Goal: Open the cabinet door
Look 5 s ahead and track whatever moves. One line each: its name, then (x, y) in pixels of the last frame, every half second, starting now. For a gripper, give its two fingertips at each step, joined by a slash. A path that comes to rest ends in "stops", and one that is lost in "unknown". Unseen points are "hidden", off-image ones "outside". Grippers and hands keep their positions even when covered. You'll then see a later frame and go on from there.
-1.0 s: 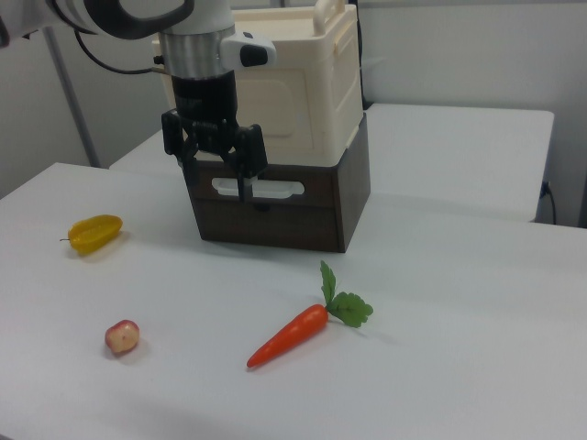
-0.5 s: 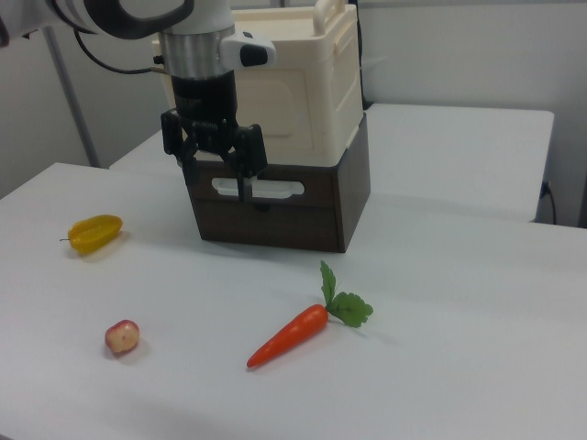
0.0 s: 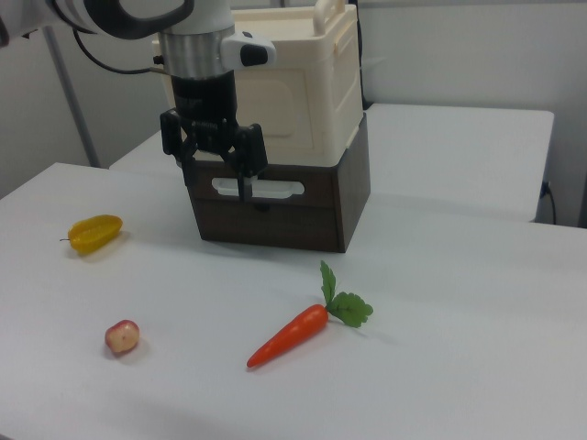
gripper: (245, 200)/(196, 187) (246, 201)/(197, 186) (253, 186)/(203, 169) (228, 146)/(179, 131) (203, 116)/(162, 106) (193, 104)/(169, 101) (193, 111)/(172, 108) (194, 112)/(178, 111) (194, 112)/(188, 112) (193, 113)/(187, 113) (184, 126)/(177, 126)

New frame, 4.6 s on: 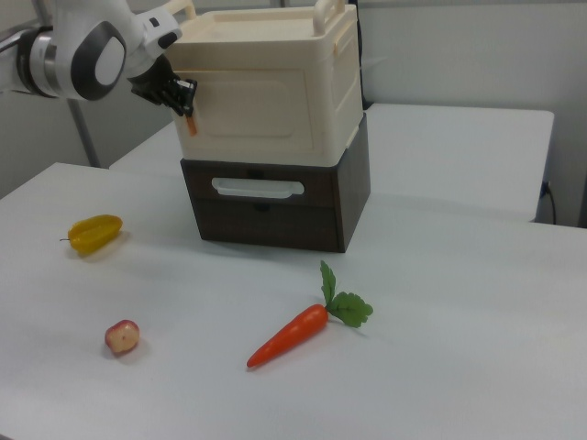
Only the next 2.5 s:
cream cabinet door with orange handle: (243, 113) (245, 122) (248, 130) (262, 136) (275, 141) (282, 143)
gripper: (192, 115)/(186, 114) (182, 130)/(176, 130) (219, 175)/(189, 170) (223, 205)/(178, 195) (218, 201)/(174, 191) (218, 202)/(174, 192)

